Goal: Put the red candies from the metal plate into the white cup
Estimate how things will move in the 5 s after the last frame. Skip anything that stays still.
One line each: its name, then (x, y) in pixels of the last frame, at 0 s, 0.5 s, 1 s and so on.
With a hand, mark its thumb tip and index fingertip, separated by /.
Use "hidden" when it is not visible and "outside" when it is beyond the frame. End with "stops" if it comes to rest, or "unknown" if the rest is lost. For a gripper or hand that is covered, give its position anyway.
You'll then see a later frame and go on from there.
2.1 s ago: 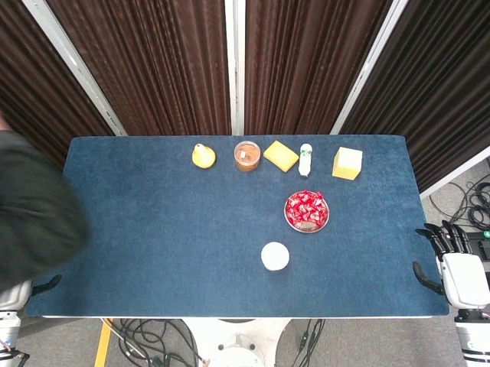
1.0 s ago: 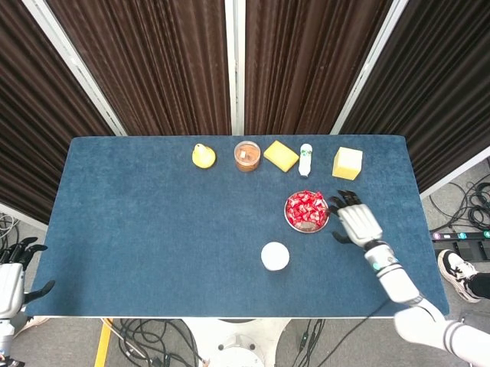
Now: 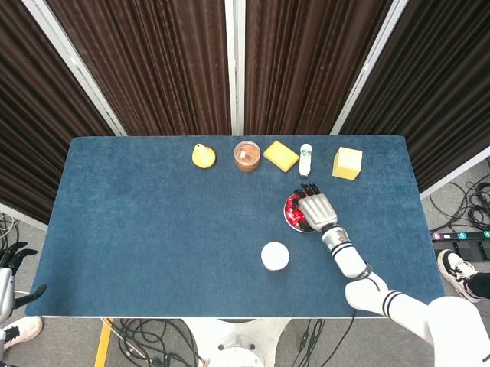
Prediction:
red candy: (302, 216) (303, 215) (305, 214) (286, 239) (272, 257) stops
red candy: (292, 215) (292, 212) (292, 211) (292, 211) (292, 211) (292, 211) (292, 211) (292, 211) (291, 212) (289, 214) (275, 248)
left robot hand: (45, 285)/(38, 252) (45, 286)/(37, 253) (44, 286)/(36, 253) (44, 287)/(35, 253) (44, 288)/(35, 254) (44, 289)/(35, 255) (40, 290)/(31, 257) stops
right robot hand: (299, 223)/(293, 205) (301, 220)/(297, 209) (302, 218)/(299, 211) (287, 240)/(283, 234) (285, 245)/(280, 235) (298, 229)/(292, 211) (297, 219)/(292, 203) (293, 218)/(289, 204) (291, 217)/(287, 208) (289, 219)/(284, 210) (276, 253)/(269, 245)

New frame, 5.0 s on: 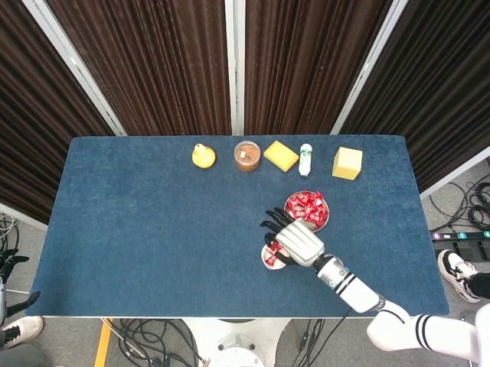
red candy: (275, 248) (271, 258) stops
red candy: (299, 213) (299, 213) (299, 213) (299, 213) (292, 217) (276, 232) (271, 251) (273, 255) stops
right robot hand: (276, 253)/(269, 245) (289, 244)/(278, 229) (313, 221)/(307, 202) (305, 220)/(300, 204) (297, 221)/(293, 212) (280, 236)/(273, 227) (276, 250)/(265, 237) (290, 237)/(277, 216) (304, 217)/(297, 199) (301, 215)/(294, 199) (298, 216)/(291, 200)

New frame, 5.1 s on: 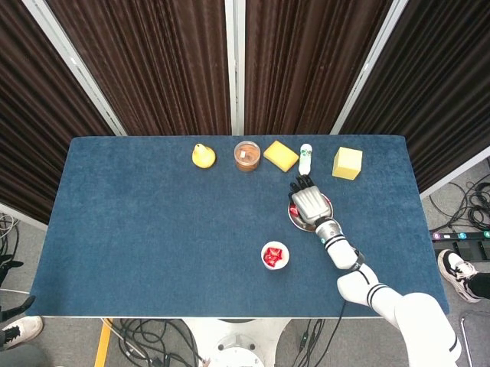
red candy: (295, 210) (291, 209) (274, 242) (272, 257) stops
red candy: hidden hidden (320, 213) (320, 213) (320, 213) (320, 213) (319, 213) (315, 213) (303, 218) (274, 249) (273, 256)
right robot hand: (298, 216)/(291, 200) (295, 213)/(289, 203) (281, 245)/(271, 236) (285, 249)/(273, 236) (303, 231)/(294, 215) (322, 217)/(317, 200) (325, 219)/(321, 205) (318, 218)/(315, 206) (306, 222)/(302, 212) (279, 251)/(271, 243) (282, 254)/(271, 243)

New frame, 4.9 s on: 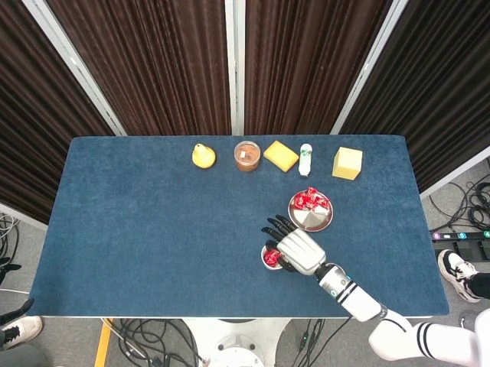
red candy: (309, 203) (309, 203) (309, 203) (309, 203) (307, 204) (304, 207) (299, 211) (286, 235) (276, 253) (271, 256) (272, 257)
red candy: (299, 201) (299, 201) (299, 201) (299, 201) (297, 204) (295, 208) (294, 209) stops
right robot hand: (279, 259)/(269, 249) (294, 233)/(283, 218) (315, 209)/(309, 194) (316, 210)/(312, 196) (314, 211)/(310, 199) (310, 211)/(306, 200) (304, 214)/(299, 205) (290, 238)/(283, 230) (282, 256)/(273, 247) (289, 243)/(279, 231) (309, 218)/(300, 201)

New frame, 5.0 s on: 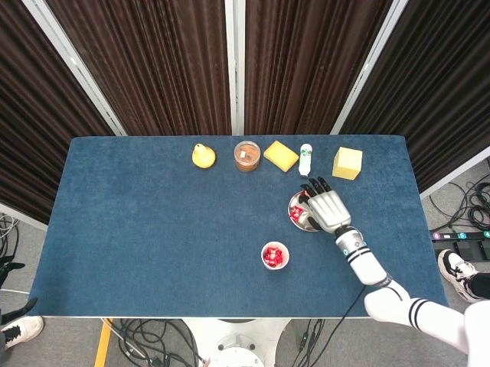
red candy: (296, 213) (296, 213) (296, 215) (296, 216) (297, 219) (279, 243) (272, 256) stops
right robot hand: (309, 218)/(300, 201) (305, 221)/(297, 204) (300, 222)/(291, 206) (301, 220)/(295, 210) (301, 221)/(296, 213) (285, 245)/(276, 237) (281, 252)/(271, 244) (292, 233)/(281, 222) (323, 210)/(316, 195) stops

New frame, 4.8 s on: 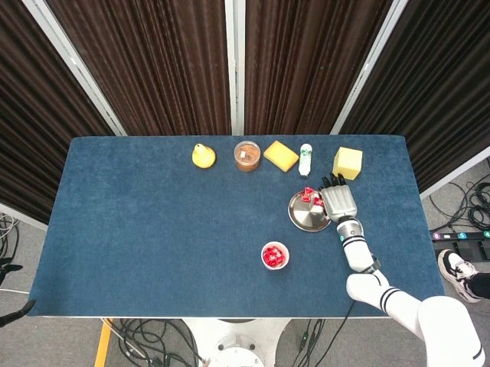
red candy: (320, 203) (319, 203) (308, 207) (293, 227) (279, 250) stops
red candy: (307, 194) (307, 194) (307, 194) (307, 194) (307, 194) (307, 194) (307, 194) (307, 194) (303, 198) (297, 207) (298, 210)
right robot hand: (325, 212)/(319, 194) (320, 207)/(316, 196) (310, 211)/(306, 202) (295, 230)/(290, 223) (281, 254)/(274, 247) (283, 246)/(271, 234) (310, 218)/(301, 201) (321, 204)/(314, 186) (311, 202)/(306, 188) (303, 212)/(296, 197) (305, 215)/(299, 200)

